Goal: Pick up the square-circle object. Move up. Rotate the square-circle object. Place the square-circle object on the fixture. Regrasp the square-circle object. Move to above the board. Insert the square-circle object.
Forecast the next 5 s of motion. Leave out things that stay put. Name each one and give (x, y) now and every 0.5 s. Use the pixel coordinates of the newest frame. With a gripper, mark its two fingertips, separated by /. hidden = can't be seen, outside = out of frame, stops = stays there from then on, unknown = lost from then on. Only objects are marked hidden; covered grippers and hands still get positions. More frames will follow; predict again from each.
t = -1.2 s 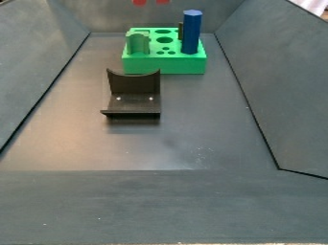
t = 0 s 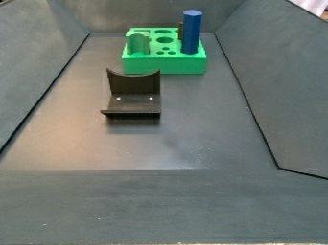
red two-pronged square-circle block: hidden hidden hidden hidden hidden hidden (187, 2) (184, 6) (184, 13) (187, 16) (186, 19)
gripper: outside outside outside outside outside outside outside outside (176, 6)/(187, 6) (182, 10)/(193, 10) (181, 11)/(192, 11)

